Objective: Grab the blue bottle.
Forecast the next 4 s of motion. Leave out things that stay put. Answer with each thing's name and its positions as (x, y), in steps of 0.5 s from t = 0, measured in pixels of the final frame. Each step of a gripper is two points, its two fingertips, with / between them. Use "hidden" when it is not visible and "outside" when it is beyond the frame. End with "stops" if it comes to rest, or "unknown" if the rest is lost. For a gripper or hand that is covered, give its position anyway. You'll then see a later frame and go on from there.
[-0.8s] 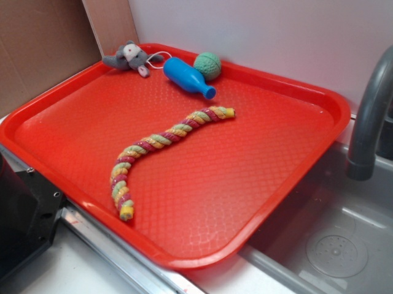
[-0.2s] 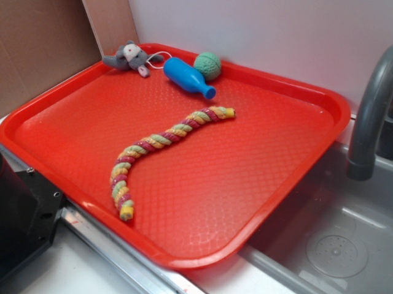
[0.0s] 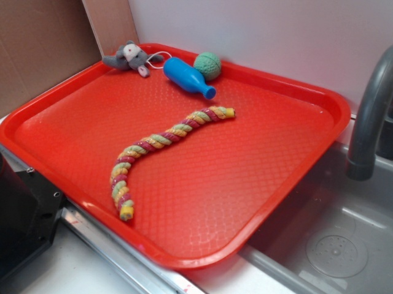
blue plastic bottle: (187, 77) (187, 77) (187, 77) (187, 77) (187, 77) (187, 76) (185, 74) (179, 64) (150, 22)
robot's right gripper: outside (96, 27)/(149, 4) (146, 54)/(190, 30) (169, 72)/(209, 53) (179, 86)/(217, 70) (185, 98)/(214, 87) (184, 95)/(208, 85) (170, 85)/(199, 79) (136, 41)/(166, 42)

